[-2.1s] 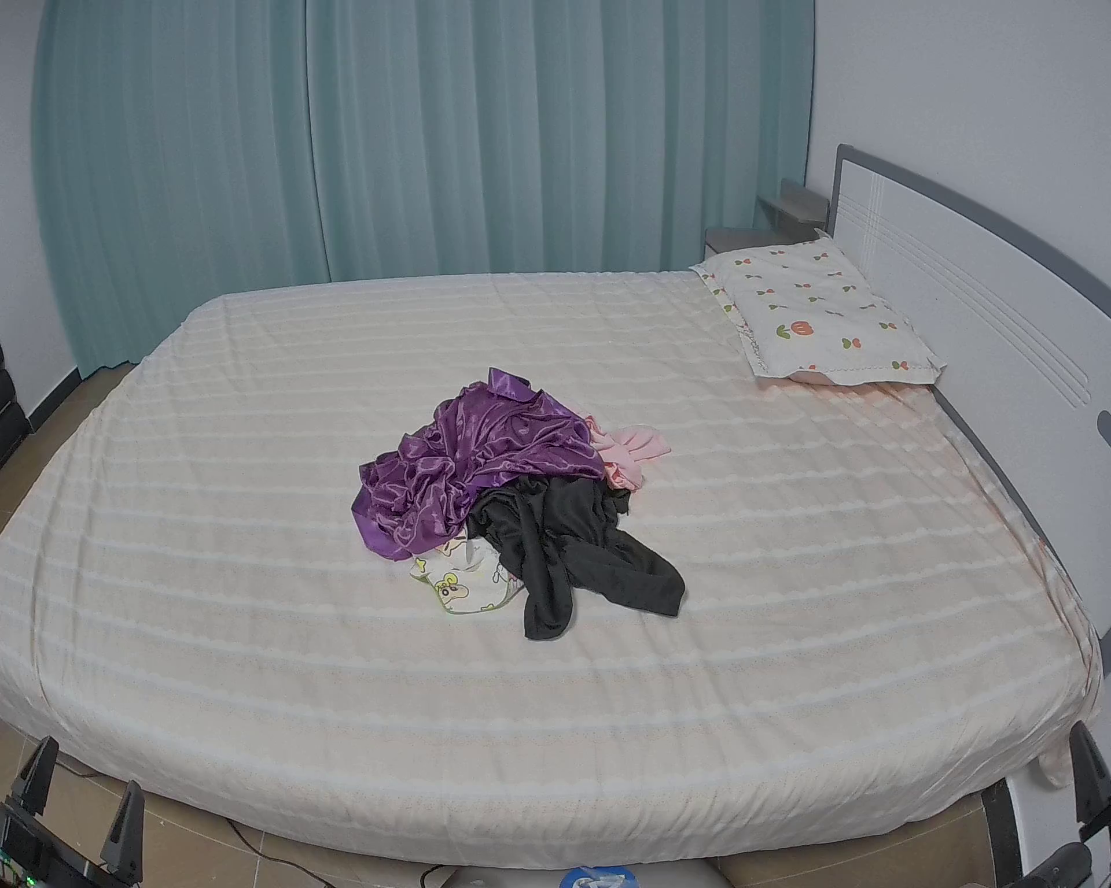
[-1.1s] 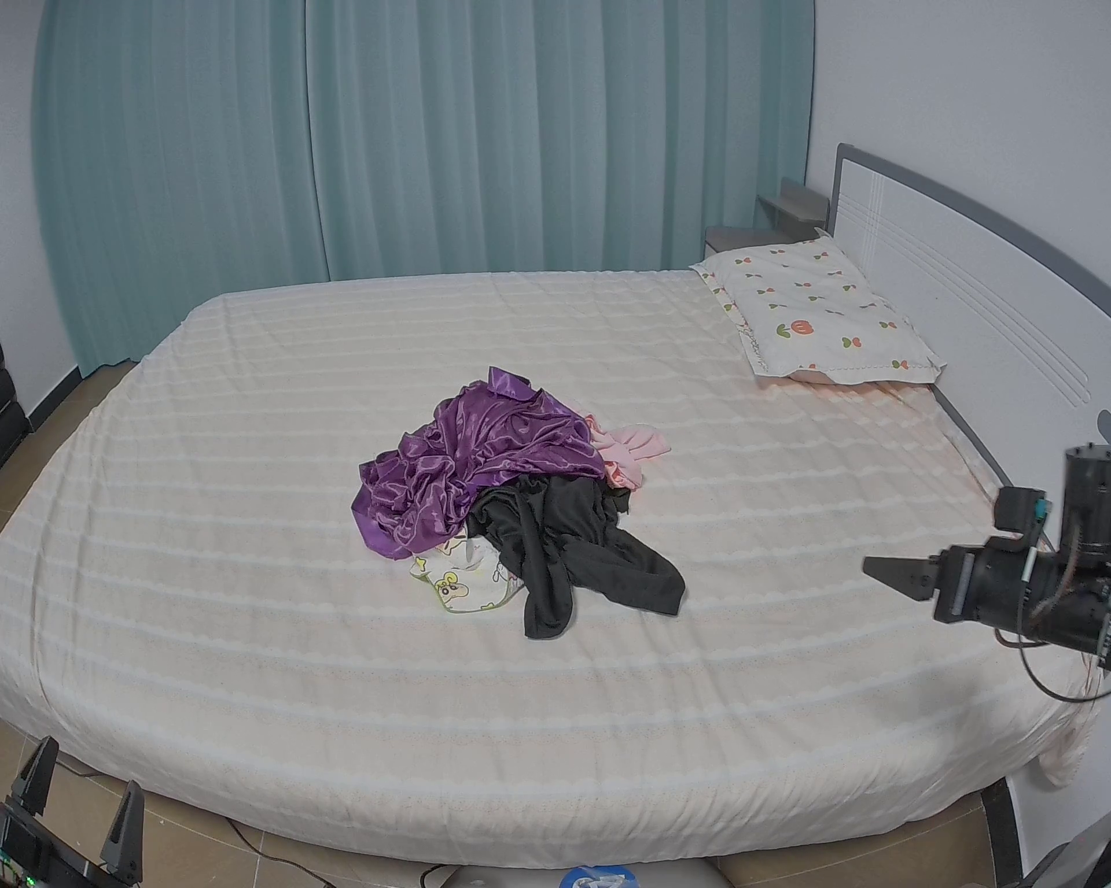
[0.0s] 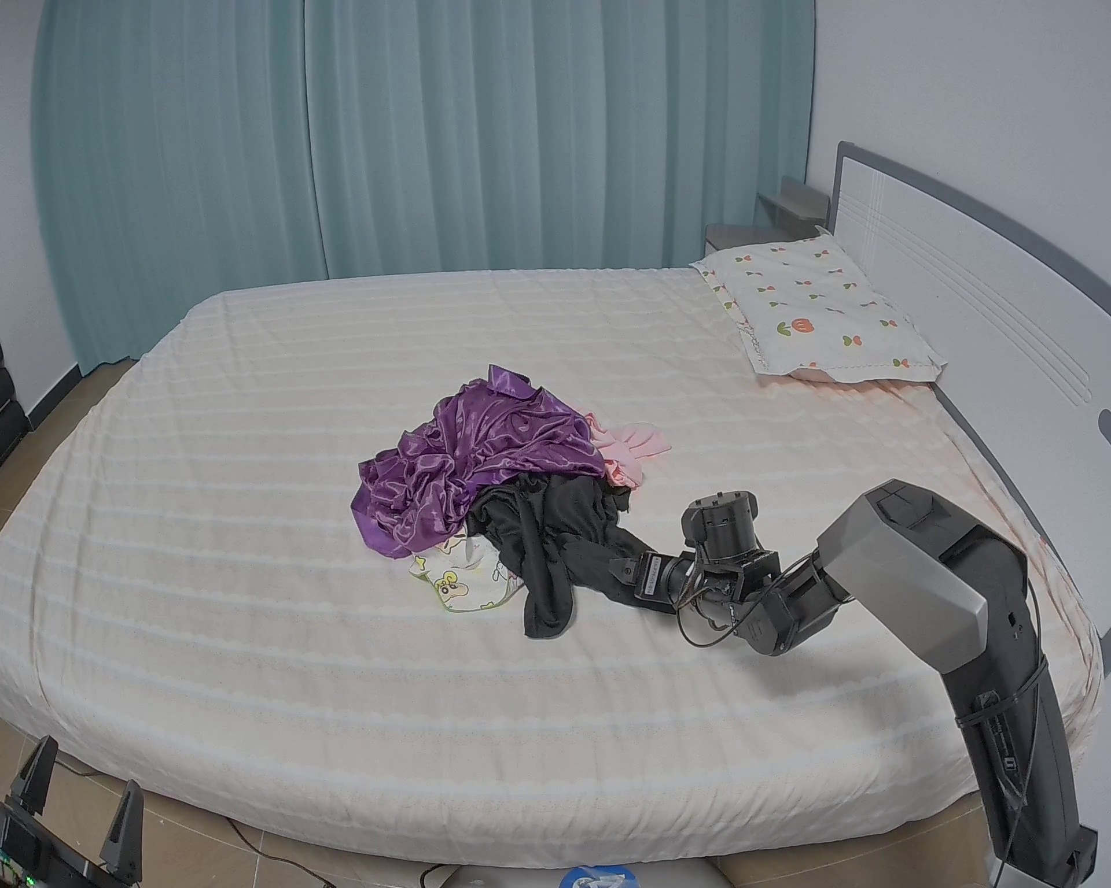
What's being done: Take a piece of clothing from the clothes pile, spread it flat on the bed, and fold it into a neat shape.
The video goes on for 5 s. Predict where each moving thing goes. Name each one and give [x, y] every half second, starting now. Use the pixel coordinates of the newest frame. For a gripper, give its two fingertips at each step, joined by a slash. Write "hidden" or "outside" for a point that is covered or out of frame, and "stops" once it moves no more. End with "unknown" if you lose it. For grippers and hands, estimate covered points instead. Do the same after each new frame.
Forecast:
black T-shirt: [568, 545] [568, 545] [571, 543] [584, 544] [587, 545] [588, 545] [588, 545] [588, 545] [588, 542] [591, 519] [592, 522]
robot's left gripper: [54, 739]/[134, 783] [54, 739]/[134, 783] [54, 740]/[134, 783] outside/[53, 713] [110, 642]/[188, 682] [266, 638]/[353, 650] [438, 615]/[521, 607] [511, 623]/[586, 609] [547, 615]/[560, 612] [530, 558]/[535, 555] [431, 426]/[436, 422]
robot's right gripper: [617, 562]/[681, 574] [620, 563]/[667, 572] [659, 564]/[663, 566] [693, 577]/[697, 579] [701, 582]/[704, 584] [701, 577]/[705, 579] [698, 574]/[701, 576] [695, 575]/[699, 577] [696, 561]/[700, 563] [709, 505]/[712, 507] [744, 351]/[746, 355]

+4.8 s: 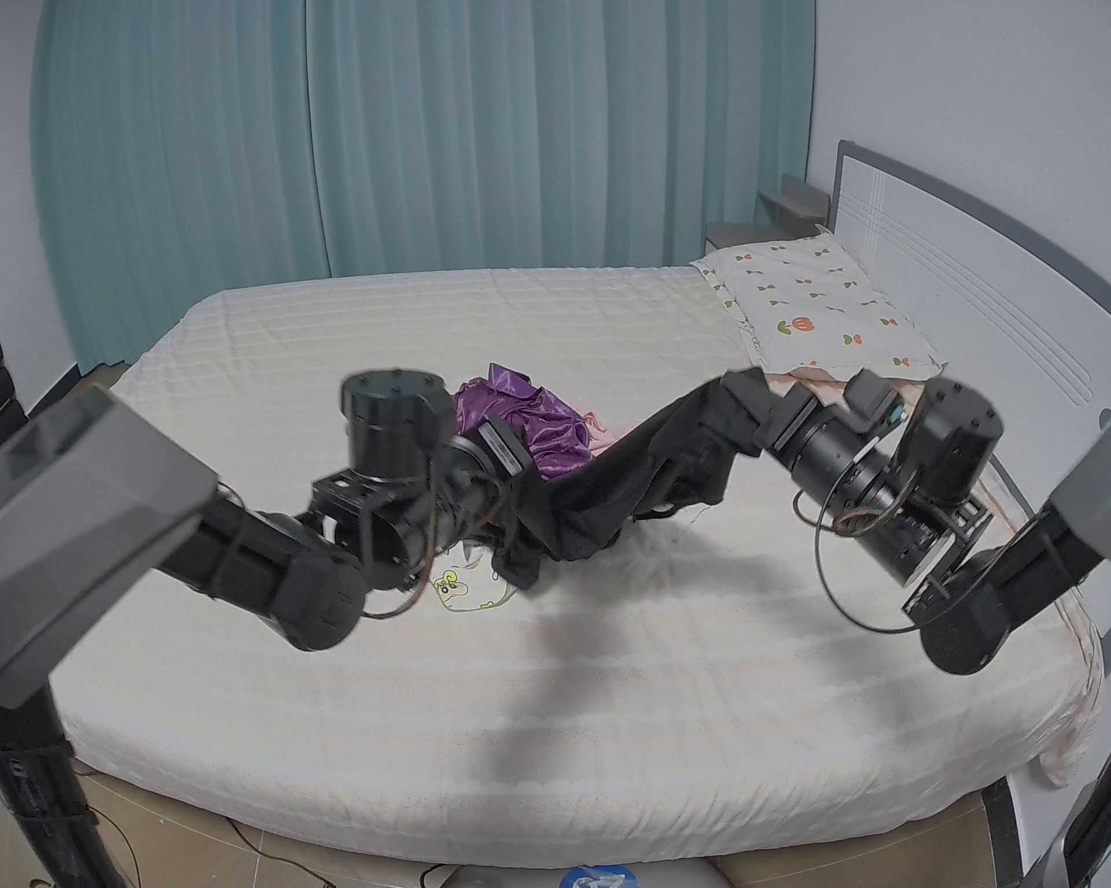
black T-shirt: [594, 491] [589, 569] [588, 601] [590, 598] [591, 591] [594, 581] [599, 582] [601, 584] [602, 587] [605, 591] [612, 600]
robot's left gripper: [480, 419]/[484, 416] [407, 496]/[411, 492] [436, 565]/[440, 561] [433, 571]/[437, 567] [413, 543]/[416, 539] [393, 517]/[396, 512] [383, 504]/[386, 500] [380, 502]/[383, 498] [378, 500]/[381, 496] [367, 491]/[370, 486] [370, 504]/[373, 499]
robot's right gripper: [739, 351]/[741, 355] [719, 419]/[721, 422] [681, 499]/[684, 501] [675, 500]/[678, 502] [665, 478]/[668, 480] [672, 440]/[675, 442] [656, 420]/[659, 422] [654, 412]/[657, 414] [651, 418]/[655, 420] [653, 411]/[657, 413] [671, 430]/[675, 432]

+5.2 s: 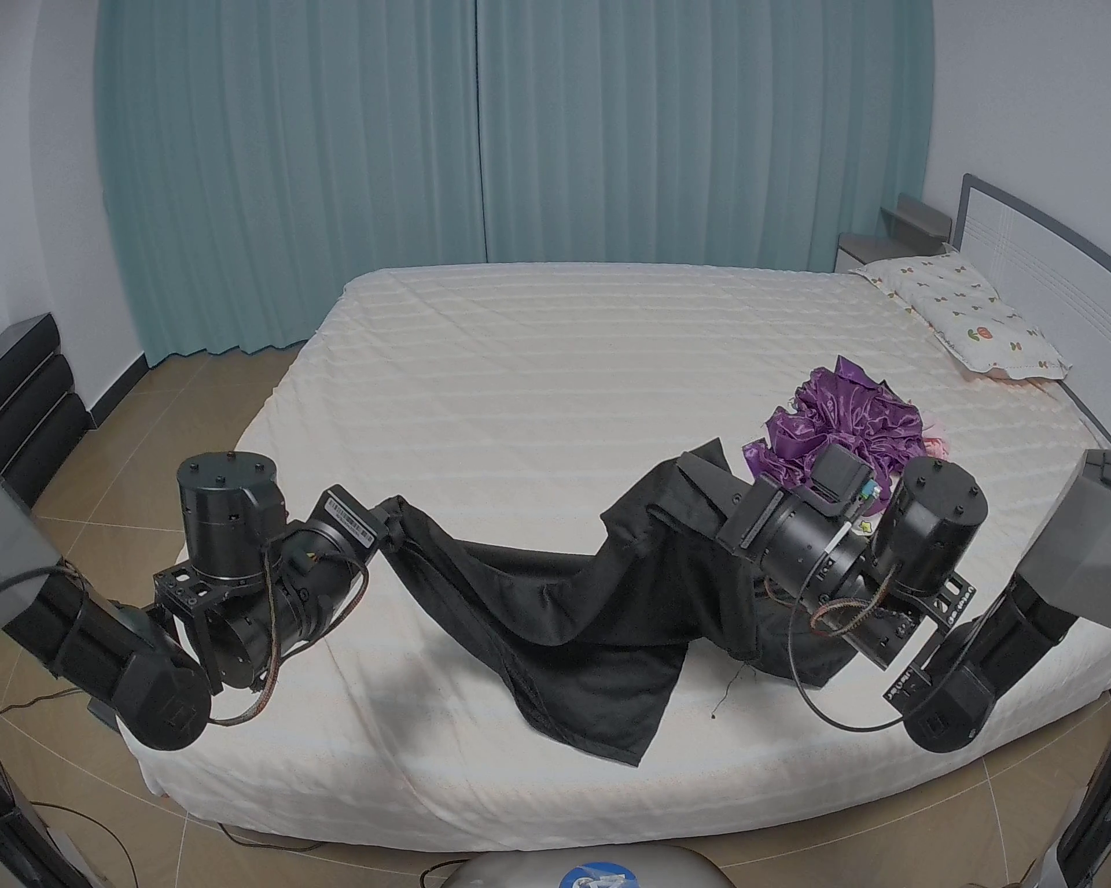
black T-shirt: [614, 604] [624, 602] [661, 584] [716, 554] [676, 569] [639, 595] [633, 606] [625, 628] [621, 659] stops
robot's left gripper: [388, 527]/[391, 522] [390, 548]/[394, 544] [335, 435]/[338, 429] [341, 375]/[344, 368] [413, 420]/[416, 415] [439, 422]/[442, 418] [439, 420]/[442, 415] [415, 474]/[455, 410] [386, 523]/[428, 464] [371, 620]/[416, 560] [370, 667]/[414, 605]
robot's right gripper: [696, 462]/[700, 464] [792, 485]/[794, 487] [1043, 226]/[1039, 233] [976, 80]/[976, 87] [821, 195]/[824, 200] [776, 267]/[779, 271] [776, 255]/[779, 259] [719, 339]/[767, 377] [756, 446]/[804, 478] [800, 429]/[838, 470] [836, 475]/[873, 514]

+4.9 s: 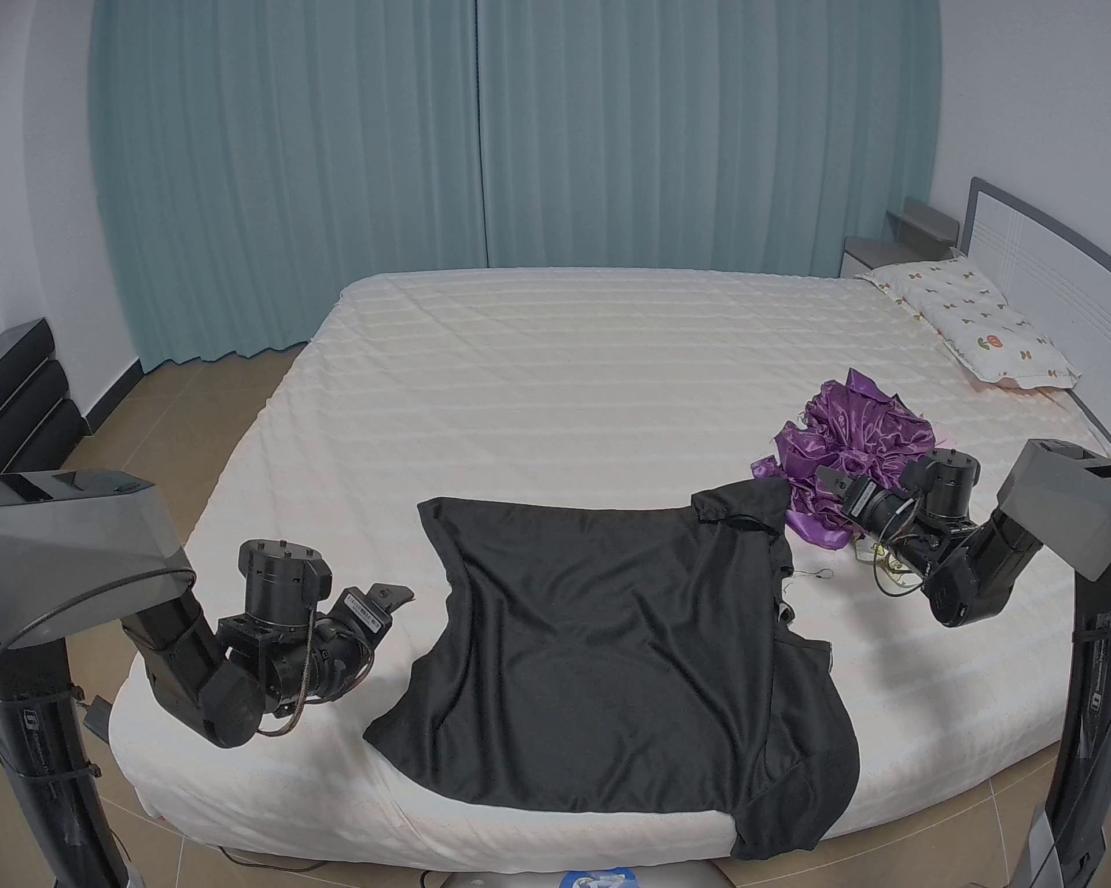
black T-shirt: [621, 659] [621, 651] [621, 635] stops
robot's left gripper: [368, 661]/[412, 599] [377, 690]/[425, 630] [377, 691]/[427, 635] [370, 713]/[429, 667] [365, 727]/[428, 686] [383, 745]/[386, 744] [372, 762]/[376, 761] [364, 779]/[368, 778] [373, 790]/[378, 789] [350, 774]/[427, 749] [378, 772]/[455, 741]
robot's right gripper: [830, 468]/[871, 503] [848, 522]/[881, 564] [837, 546]/[873, 585] [830, 563]/[869, 598] [831, 585]/[873, 614] [811, 666]/[859, 678] [796, 699]/[837, 704] [853, 689]/[857, 689] [857, 675]/[861, 675] [843, 629]/[885, 647] [863, 582]/[889, 624]

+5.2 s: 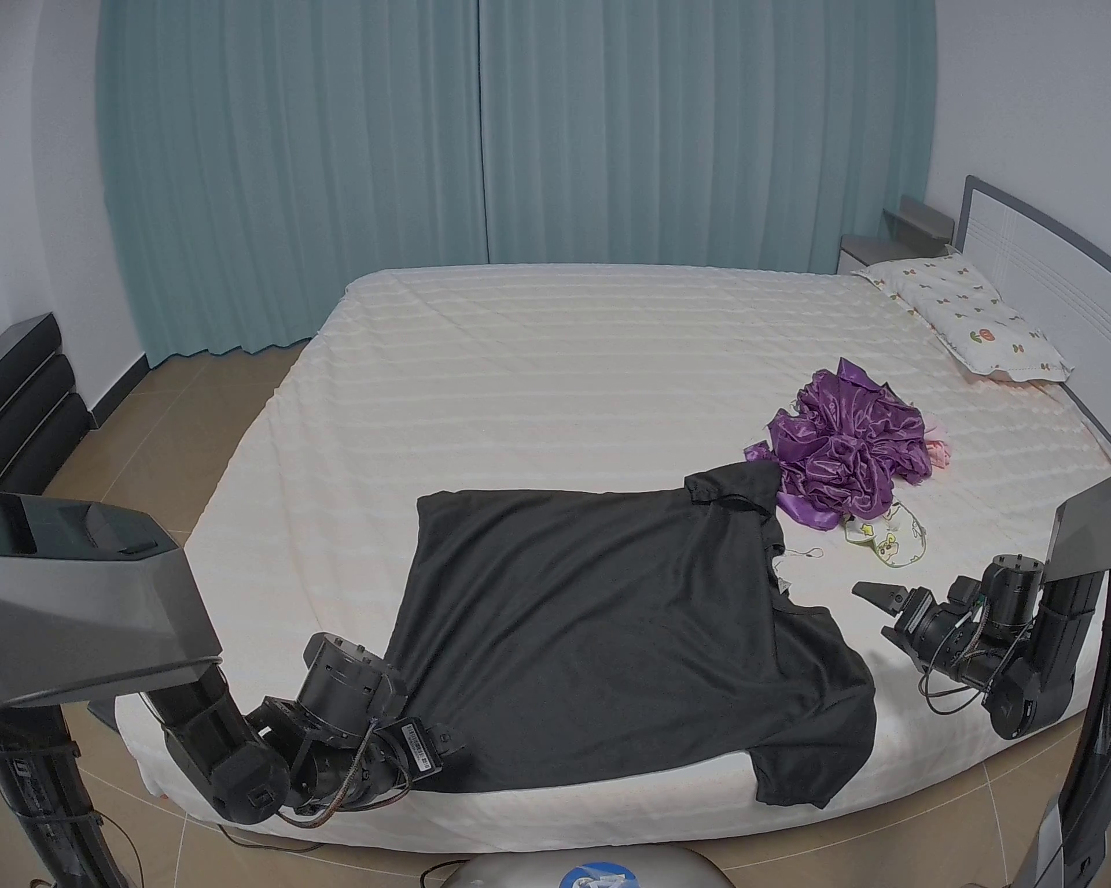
black T-shirt: [618, 640] [565, 636] [540, 632] stops
robot's left gripper: [383, 770]/[460, 738] [384, 759]/[460, 724] [355, 715]/[419, 668] [341, 696]/[398, 644] stops
robot's right gripper: [857, 585]/[884, 626] [831, 578]/[861, 617] [752, 572]/[796, 606] [701, 577]/[756, 599] [708, 563]/[760, 587] [730, 577]/[733, 578] [704, 556]/[750, 580] [708, 568]/[730, 582] [722, 572]/[725, 574] [754, 553]/[756, 555] [703, 555]/[750, 588]

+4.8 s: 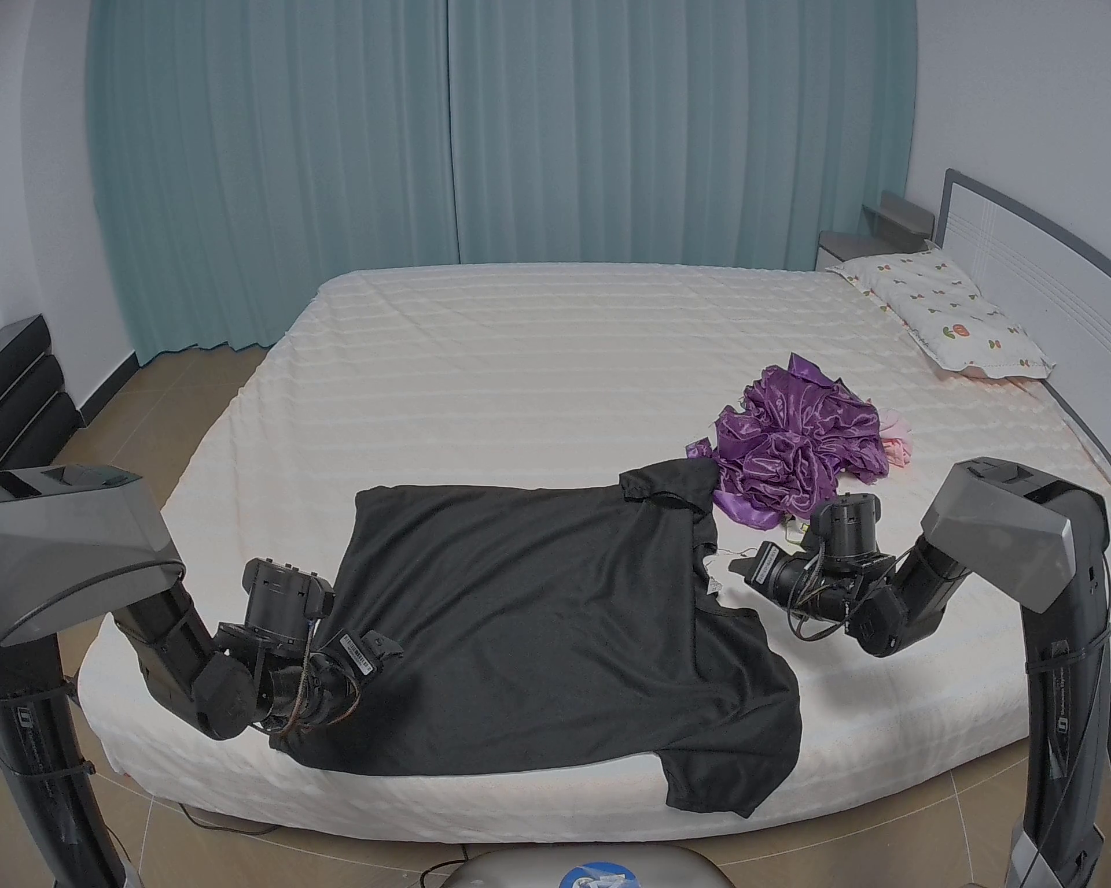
robot's left gripper: [342, 702]/[399, 651] [343, 702]/[400, 651] [343, 703]/[400, 652] [342, 704]/[399, 653] [335, 703]/[389, 652] [332, 702]/[385, 651] [327, 702]/[380, 650] [325, 699]/[377, 647] [321, 695]/[372, 643] [301, 686]/[352, 636] [275, 701]/[330, 661]
robot's right gripper: [726, 559]/[753, 578] [697, 565]/[737, 592] [720, 574]/[723, 576] [761, 554]/[763, 556] [782, 536]/[784, 537] [806, 520]/[809, 521] [761, 545]/[815, 562] [769, 534]/[800, 559] [794, 521]/[798, 524] [779, 503]/[823, 541] [798, 536]/[844, 572]

